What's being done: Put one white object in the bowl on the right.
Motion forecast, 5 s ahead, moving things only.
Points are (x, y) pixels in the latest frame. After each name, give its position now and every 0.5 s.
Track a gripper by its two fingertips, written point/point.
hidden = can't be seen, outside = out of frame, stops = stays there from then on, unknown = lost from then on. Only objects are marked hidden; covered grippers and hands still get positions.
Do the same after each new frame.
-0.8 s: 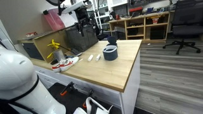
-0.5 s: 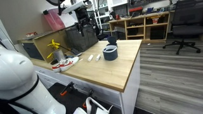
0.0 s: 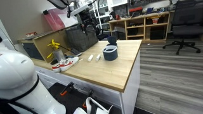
white cylindrical roll: (90, 58) (90, 58) (90, 58) (90, 58) (90, 58) (90, 58) (90, 55) (89, 52) (92, 44) (97, 38) (101, 36)
gripper: (97, 31)/(88, 35) (95, 39)/(88, 42) (95, 46)/(88, 48) (94, 49)/(86, 51) (94, 54)/(86, 56) (94, 57)/(87, 59) (92, 58)/(89, 59) (90, 54)/(88, 55) (93, 45)/(91, 46) (99, 37)/(97, 38) (103, 36)/(101, 37)

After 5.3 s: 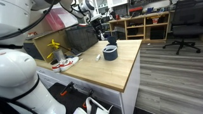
white cylindrical roll: (102, 37) (103, 37) (104, 39) (108, 41) (109, 43) (109, 45) (109, 47) (109, 49) (109, 51) stops
gripper: (104, 37)/(102, 38) (104, 38)/(102, 39) (105, 40)/(103, 41) (110, 41)/(108, 42) (109, 43)/(107, 44) (109, 44)/(107, 44) (110, 42)/(106, 44) (109, 39)/(101, 42) (101, 36)/(93, 39) (94, 30)/(86, 34) (85, 31)/(77, 35)

